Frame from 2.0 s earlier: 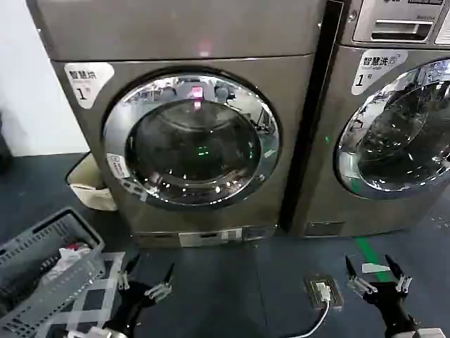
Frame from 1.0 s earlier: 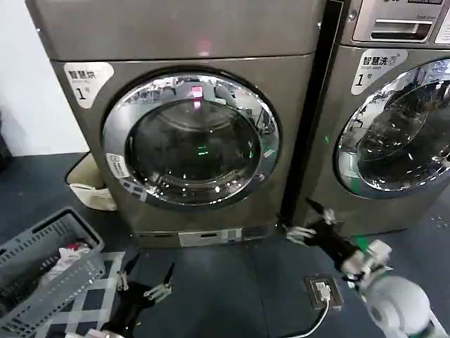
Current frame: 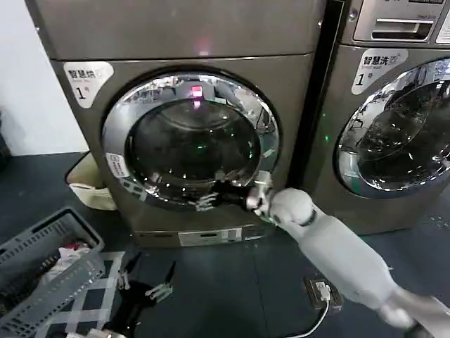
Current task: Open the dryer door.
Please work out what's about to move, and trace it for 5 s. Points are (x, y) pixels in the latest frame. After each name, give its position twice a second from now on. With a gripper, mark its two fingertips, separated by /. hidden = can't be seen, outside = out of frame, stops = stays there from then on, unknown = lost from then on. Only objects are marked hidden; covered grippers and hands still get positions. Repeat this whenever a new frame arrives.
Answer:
round chrome-rimmed dryer door: (191, 140) (191, 140) (191, 140) (191, 140) (191, 140) (188, 145) (186, 155) (189, 172) (205, 195) (225, 210) (249, 214)
left gripper: (141, 252)/(175, 261) (142, 252)/(177, 261) (143, 253)/(177, 263) (143, 253)/(177, 262) (142, 253)/(178, 262) (134, 254)/(169, 263) (100, 256)/(138, 262) (51, 248)/(95, 256) (96, 223)/(125, 250) (161, 225)/(177, 267) (200, 229)/(214, 276)
right gripper: (186, 203)/(203, 174) (153, 199)/(171, 169) (128, 195)/(147, 165) (113, 193)/(134, 163) (110, 193)/(131, 162) (103, 205)/(125, 171) (114, 232)/(127, 190) (129, 277)/(139, 224) (170, 322)/(171, 255) (222, 337)/(213, 273) (241, 337)/(233, 277)

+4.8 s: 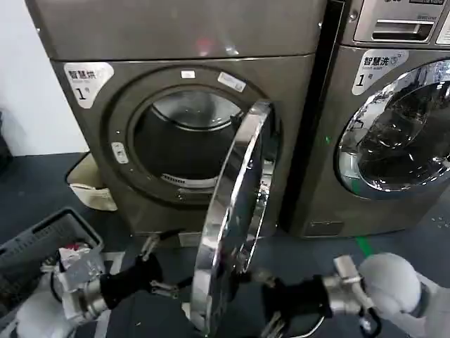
round chrome-rimmed dryer door: (234, 213) (267, 216) (299, 218) (337, 214) (359, 200) (364, 177) (362, 163) (363, 166) stops
left gripper: (184, 230)/(197, 277) (217, 227)/(234, 275) (251, 225)/(270, 272) (298, 218)/(315, 267) (328, 193)/(346, 234) (342, 176)/(360, 212) (334, 167)/(353, 199) (327, 171)/(345, 203) (274, 191)/(294, 225) (193, 214)/(214, 244) (110, 230)/(128, 250)

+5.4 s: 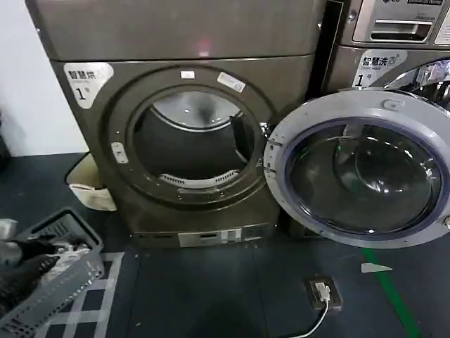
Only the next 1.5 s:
left gripper: (72, 236)/(84, 248) (54, 250)/(63, 259) (50, 262)/(60, 268) (53, 263)/(62, 270)

